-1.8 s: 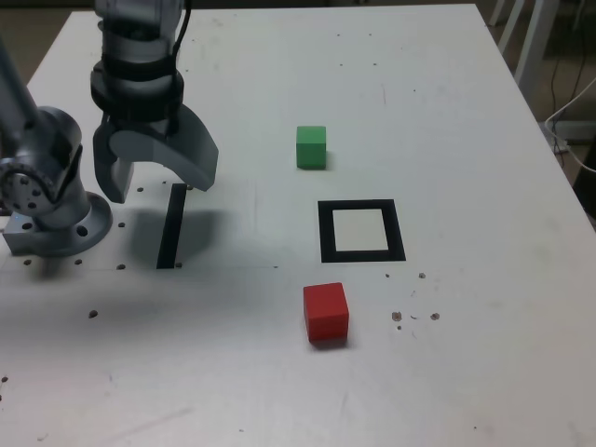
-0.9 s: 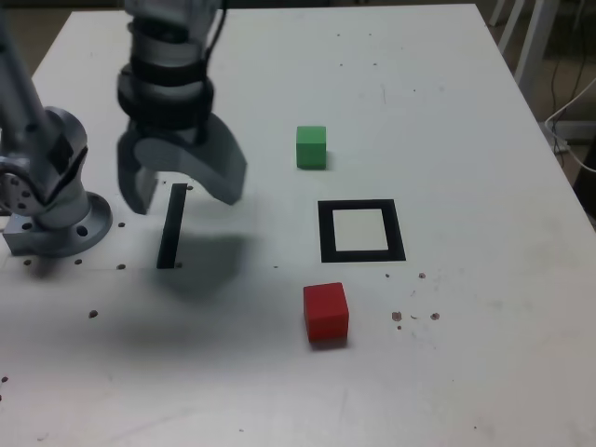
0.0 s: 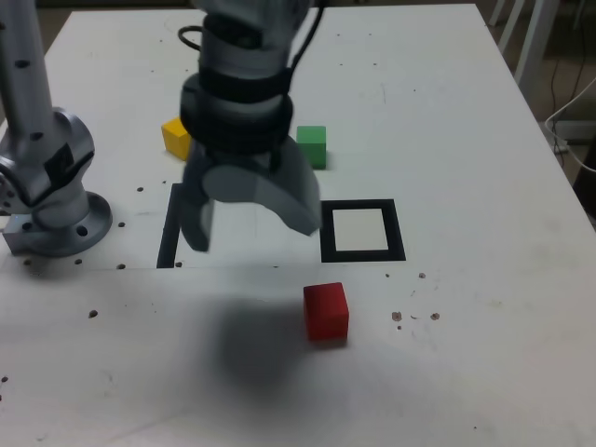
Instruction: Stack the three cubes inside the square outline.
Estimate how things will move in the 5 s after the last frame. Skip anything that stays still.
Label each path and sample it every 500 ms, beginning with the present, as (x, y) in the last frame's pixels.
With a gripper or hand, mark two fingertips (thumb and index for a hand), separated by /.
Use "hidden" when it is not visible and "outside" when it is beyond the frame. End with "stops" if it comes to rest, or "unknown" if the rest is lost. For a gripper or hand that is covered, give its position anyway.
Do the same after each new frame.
red cube: (326, 312) (326, 312) (326, 312) (326, 312) (326, 312) (331, 312) (335, 296) (342, 258) (350, 231) (356, 222) (362, 222)
gripper: (303, 245)/(208, 231) (342, 296)/(243, 283) (367, 329)/(271, 313) (369, 342)/(280, 321) (348, 354)/(284, 336) (331, 351)/(304, 343) (335, 341)/(309, 334) (350, 296)/(326, 290) (355, 262)/(331, 257) (364, 254)/(340, 249) (407, 261)/(343, 249)

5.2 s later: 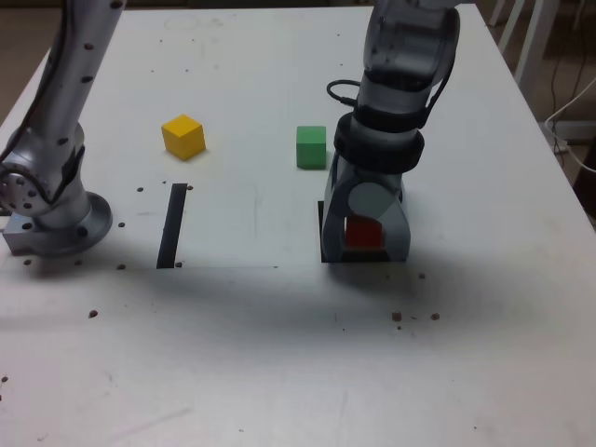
yellow cube: (183, 137) (183, 137) (183, 137) (183, 137) (183, 137) (183, 137) (183, 137) (183, 137) (194, 137) (204, 136) (220, 134)
gripper: (419, 262)/(339, 247) (408, 248)/(328, 234) (362, 180)/(282, 172) (290, 151)/(216, 144) (250, 140)/(183, 139) (225, 145)/(161, 147) (215, 149)/(157, 149) (202, 160)/(160, 159) (194, 161)/(177, 161) (199, 160)/(181, 160) (222, 154)/(203, 153)

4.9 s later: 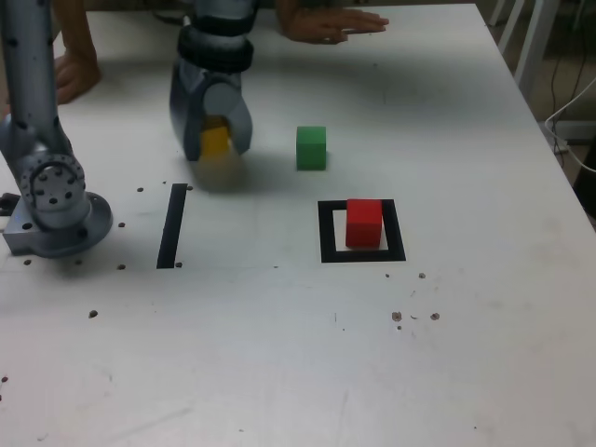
yellow cube: (212, 136) (252, 128) (290, 129) (324, 148) (349, 172) (355, 182) (362, 191) (367, 197) stops
gripper: (217, 156)/(198, 155) (263, 141)/(242, 140) (297, 154)/(274, 149) (332, 174)/(309, 168) (354, 199)/(330, 193) (363, 211)/(340, 204) (365, 221)/(343, 214) (417, 236)/(340, 210) (410, 217)/(332, 193) (383, 157)/(305, 141) (335, 142)/(264, 125)

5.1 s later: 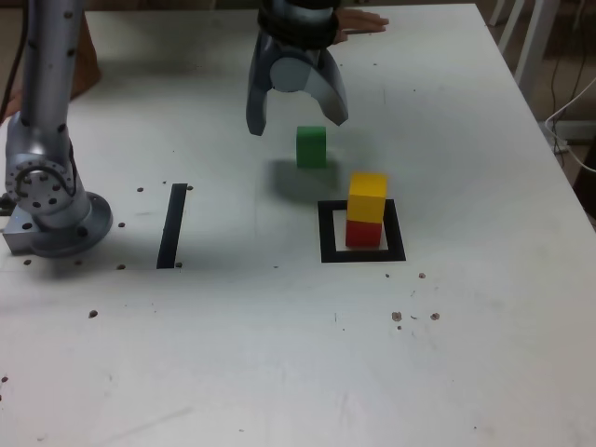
green cube: (311, 147) (311, 147) (311, 147) (310, 147) (309, 145) (308, 138) (325, 116) (344, 130) (357, 153) (364, 167) (366, 170)
hand on the left: (49, 103)/(2, 117) (49, 103)/(2, 117) (47, 103)/(2, 117) (45, 103)/(2, 117) (45, 103)/(2, 117) (45, 103)/(2, 117) (48, 103)/(3, 117) (48, 103)/(2, 117) (47, 103)/(2, 117) (42, 103)/(2, 117) (28, 98)/(6, 112)
hand on the right: (346, 37)/(384, 29) (346, 37)/(384, 29) (346, 37)/(384, 29) (346, 37)/(384, 29) (345, 37)/(383, 29) (343, 37)/(380, 29) (326, 34)/(359, 28) (324, 34)/(354, 28) (331, 38)/(361, 33) (336, 42)/(363, 34) outside
gripper: (332, 142)/(262, 125) (334, 156)/(267, 137) (342, 173)/(283, 154) (305, 166)/(286, 160) (306, 167)/(288, 160) (311, 159)/(292, 152) (330, 140)/(309, 133) (350, 156)/(327, 149) (362, 178)/(339, 171) (368, 192)/(345, 183) (417, 211)/(336, 179)

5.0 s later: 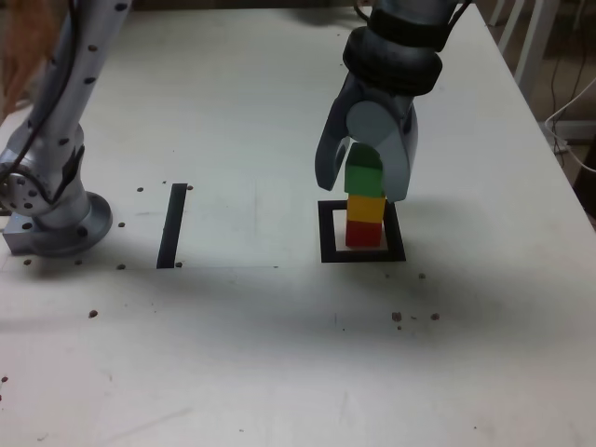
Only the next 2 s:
gripper: (417, 211)/(336, 179) (417, 193)/(333, 162) (363, 152)/(279, 125) (266, 151)/(182, 127) (222, 179)/(140, 157)

